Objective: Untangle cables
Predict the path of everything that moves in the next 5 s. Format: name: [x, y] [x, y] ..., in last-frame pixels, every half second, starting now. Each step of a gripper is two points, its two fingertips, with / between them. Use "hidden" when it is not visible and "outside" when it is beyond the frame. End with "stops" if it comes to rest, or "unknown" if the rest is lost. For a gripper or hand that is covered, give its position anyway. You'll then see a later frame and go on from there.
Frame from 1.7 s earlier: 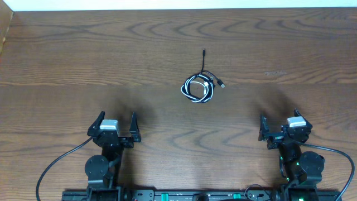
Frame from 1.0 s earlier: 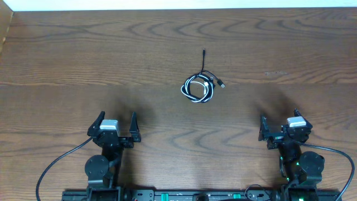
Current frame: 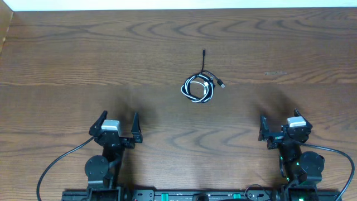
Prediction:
robot's left gripper: [108, 111]/[137, 114] [116, 109]/[145, 117] [124, 112]/[151, 121] [120, 97]/[149, 105] [127, 81]/[153, 90] [141, 50]/[167, 58] [144, 46]/[168, 52] [134, 63]/[162, 62] [149, 68]/[175, 64] [167, 86]/[183, 80] [178, 92]/[188, 88]
robot's right gripper: [262, 115]/[292, 111] [262, 115]/[292, 111] [262, 115]/[292, 111] [262, 115]/[292, 111] [262, 115]/[292, 111] [255, 117]/[283, 109] [250, 113]/[277, 97] [248, 75]/[271, 64] [244, 67]/[266, 59] [241, 71]/[263, 64] [243, 71]/[266, 65]

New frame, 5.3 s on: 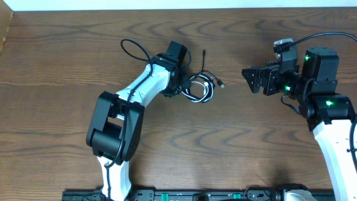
black USB cable: [201, 84] [203, 84] [205, 83] [198, 83] [197, 81] [204, 78] [220, 77] [219, 78] [219, 93] stops
white USB cable: [197, 89] [201, 89] [203, 88] [196, 86] [195, 83] [205, 77] [217, 75] [215, 80] [215, 98] stops
robot's left gripper: [177, 91]/[186, 86] [183, 94]/[189, 91] [188, 93]/[189, 93] [202, 85]/[203, 85] [207, 70]/[207, 70] [216, 58]/[216, 57] [217, 56]/[218, 55] [222, 59]/[223, 58] [206, 67]/[213, 61] [197, 78]/[211, 79] [203, 86]/[215, 90]
robot's right gripper: [243, 71]/[266, 65] [243, 71]/[265, 66] [243, 72]/[265, 67] [242, 70]/[262, 67] [227, 77]/[244, 76] [216, 80]/[232, 79] [211, 71]/[222, 67] [215, 65]/[219, 63] [236, 70]/[236, 70] [241, 79]/[251, 82] [242, 83]/[252, 85]

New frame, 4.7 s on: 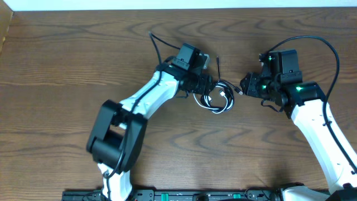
black USB cable: [219, 93] [219, 93] [220, 94] [219, 91] [214, 77] [223, 81] [223, 75] [221, 77] [221, 72] [219, 67] [217, 63]
white USB cable: [215, 98] [215, 99] [216, 101] [215, 98] [210, 86] [220, 87] [222, 78] [219, 79] [218, 75] [217, 70] [215, 69]
robot's left gripper: [200, 85]/[213, 88] [205, 87]/[215, 90] [208, 90]/[212, 92] [209, 94]/[210, 94] [216, 78]/[216, 78] [221, 75]/[222, 75] [225, 62]/[225, 62] [222, 56]/[222, 56] [221, 52]/[221, 52] stops
robot's right gripper: [242, 82]/[252, 85] [242, 83]/[253, 85] [242, 82]/[253, 84] [241, 82]/[253, 84] [236, 73]/[248, 75] [231, 63]/[243, 65] [233, 70]/[233, 70] [233, 74]/[233, 74] [238, 71]/[238, 71] [242, 66]/[255, 68] [235, 74]/[248, 76]

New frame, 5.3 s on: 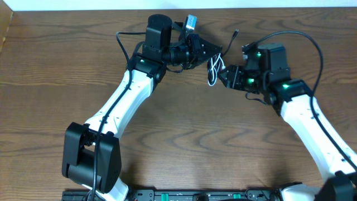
black USB cable: [216, 61] [217, 64] [229, 69] [238, 76] [236, 82] [233, 87] [229, 87] [227, 82] [217, 64] [224, 58] [223, 58]
white USB cable: [215, 68] [215, 69] [226, 74] [235, 82] [234, 87] [232, 90] [228, 90] [228, 85] [214, 68] [221, 63] [221, 62]
robot's left gripper: [220, 50]/[220, 50] [219, 50]/[220, 50] [205, 63]/[206, 62] [213, 58]/[216, 58] [217, 73]/[226, 74] [217, 76]/[226, 77] [226, 86]/[232, 86] [221, 85]/[222, 84] [217, 59]/[217, 59] [220, 55]/[220, 55] [221, 52]/[221, 51]
robot's right gripper: [218, 74]/[228, 76] [211, 70]/[212, 70] [225, 84]/[225, 84] [241, 89]/[241, 89] [240, 92]/[240, 92] [238, 95]/[238, 95] [238, 94]/[238, 94] [244, 85]/[244, 85] [248, 84]/[248, 84] [241, 77]/[249, 78] [233, 68]/[244, 70]

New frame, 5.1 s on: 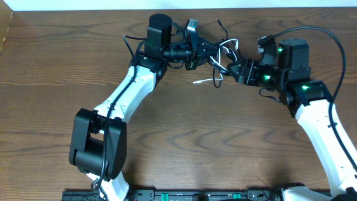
black USB cable: [223, 58] [222, 59] [221, 62] [221, 65] [219, 66] [218, 68] [215, 66] [214, 66] [216, 71] [218, 73] [215, 71]
white USB cable: [220, 61] [222, 61] [220, 66] [220, 69] [218, 70] [215, 71] [214, 69] [214, 68] [218, 70] [225, 71] [219, 71]
robot's left gripper: [221, 51]/[221, 51] [223, 53]/[224, 53] [224, 57]/[224, 57] [221, 61]/[221, 61] [218, 62]/[219, 62] [217, 63]/[218, 62] [216, 62]/[217, 61] [214, 61]/[215, 60] [217, 65]/[218, 64] [218, 66]/[219, 66] [216, 67]/[216, 67]
robot's right gripper: [229, 66]/[241, 69] [228, 69]/[231, 70] [224, 69]/[230, 71] [222, 66]/[229, 66] [229, 75]/[239, 76] [218, 66]/[226, 65] [211, 67]/[217, 67] [208, 66]/[209, 66] [235, 69]/[235, 69] [256, 65]/[256, 65] [290, 57]/[293, 59]

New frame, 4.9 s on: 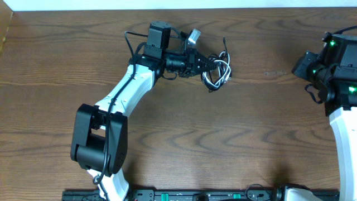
black USB cable: [215, 70] [214, 72] [215, 73] [218, 72] [220, 70] [201, 79] [189, 86] [207, 85] [212, 86] [211, 79] [195, 70]
white USB cable: [219, 71] [218, 72] [217, 69] [219, 65] [221, 60] [204, 76] [193, 86] [206, 73] [211, 75] [210, 75] [199, 65]
robot's left gripper: [216, 67]/[216, 67] [215, 67]/[216, 67] [214, 65]/[215, 65] [207, 65]/[208, 64] [207, 70]/[207, 69] [189, 75]/[190, 75] [183, 89]/[184, 88] [200, 79]/[201, 79] [209, 82]/[210, 82] [207, 80]/[208, 79] [190, 72]/[191, 72]
robot's right gripper: [302, 59]/[302, 59] [228, 70]/[245, 69] [211, 73]/[225, 73] [222, 68]/[222, 68] [255, 57]/[255, 57] [259, 57]/[259, 57] [258, 52]/[277, 61] [223, 65]/[238, 67] [214, 64]/[228, 67] [230, 77]/[230, 77] [271, 63]/[271, 63]

